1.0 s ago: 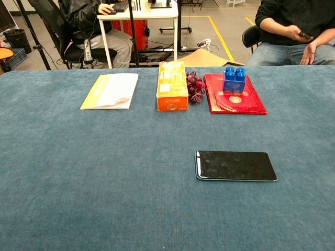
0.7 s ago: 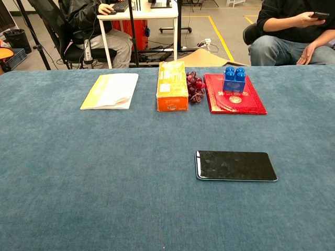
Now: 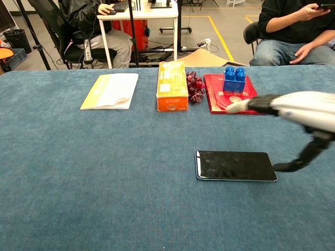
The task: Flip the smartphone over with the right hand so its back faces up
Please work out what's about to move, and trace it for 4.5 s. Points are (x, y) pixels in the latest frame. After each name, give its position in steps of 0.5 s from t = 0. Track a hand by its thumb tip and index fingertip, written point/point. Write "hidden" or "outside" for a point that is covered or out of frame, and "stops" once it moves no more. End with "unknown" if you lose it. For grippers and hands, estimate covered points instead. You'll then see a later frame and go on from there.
light blue smartphone: (236, 166) (236, 166) (236, 166) (236, 163) (235, 159) (235, 172) (236, 165) (232, 158) stops
right robot hand: (274, 167)/(228, 109) (239, 182)/(198, 138) (242, 184)/(203, 145) (246, 180)/(211, 147) (245, 174)/(212, 145) (248, 186)/(215, 161) (260, 158)/(228, 153) (264, 126)/(238, 127) (268, 98)/(245, 76) (323, 93)/(298, 12)

